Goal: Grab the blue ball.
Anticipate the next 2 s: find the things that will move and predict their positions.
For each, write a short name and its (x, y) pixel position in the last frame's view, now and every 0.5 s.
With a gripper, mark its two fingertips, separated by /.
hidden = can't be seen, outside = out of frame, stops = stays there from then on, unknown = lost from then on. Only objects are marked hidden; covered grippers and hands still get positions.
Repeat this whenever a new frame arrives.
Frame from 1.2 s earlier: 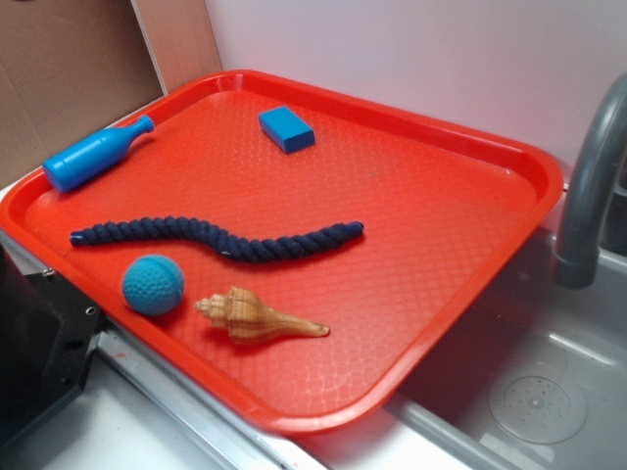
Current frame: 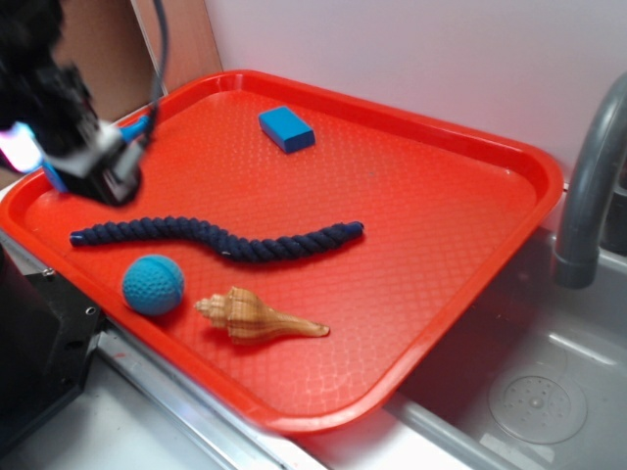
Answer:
blue dimpled ball: (153, 285) (152, 286) (162, 290) (146, 278) (155, 157)
tan spiral seashell: (255, 317) (256, 317) (267, 317) stops
robot's right gripper: (36, 163)/(111, 186) (99, 233)/(167, 261) (142, 283)/(201, 318) (160, 291)/(198, 313) (161, 178)/(197, 191)

